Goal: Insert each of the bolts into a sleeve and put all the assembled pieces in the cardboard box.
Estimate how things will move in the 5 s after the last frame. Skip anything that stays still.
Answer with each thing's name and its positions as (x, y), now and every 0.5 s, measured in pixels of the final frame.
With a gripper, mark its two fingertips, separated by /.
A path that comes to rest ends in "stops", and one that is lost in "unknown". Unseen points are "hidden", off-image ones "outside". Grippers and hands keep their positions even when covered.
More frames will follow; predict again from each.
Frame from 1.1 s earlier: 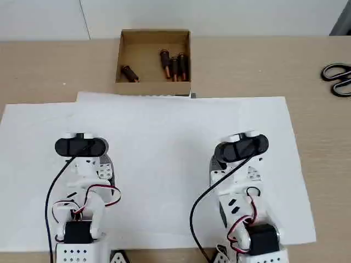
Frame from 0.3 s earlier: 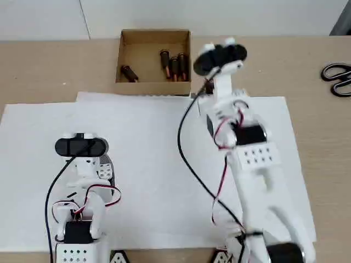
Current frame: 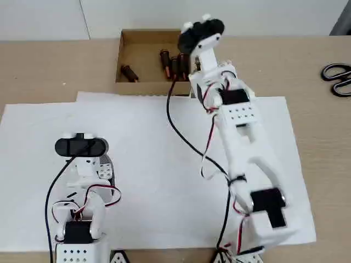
bolt assembled in dark sleeve: (200, 69) (171, 66) hidden hidden hidden hidden (160, 71) stops
right gripper: (195, 70)/(205, 67) (167, 68)/(175, 63) (150, 72)/(157, 66) (149, 74)/(159, 65) (149, 69)/(164, 56) (157, 60)/(173, 47) (180, 61)/(204, 51) (219, 84)/(247, 78) (223, 110)/(248, 105) (227, 135)/(248, 132) (230, 157)/(246, 156)

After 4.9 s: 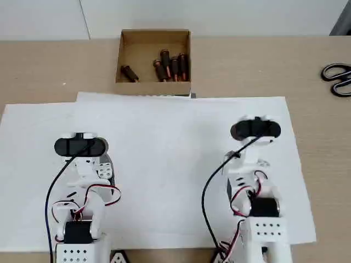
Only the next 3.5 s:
right gripper: (230, 155)/(249, 154) (231, 161)/(240, 160) (233, 163)/(238, 163) stops

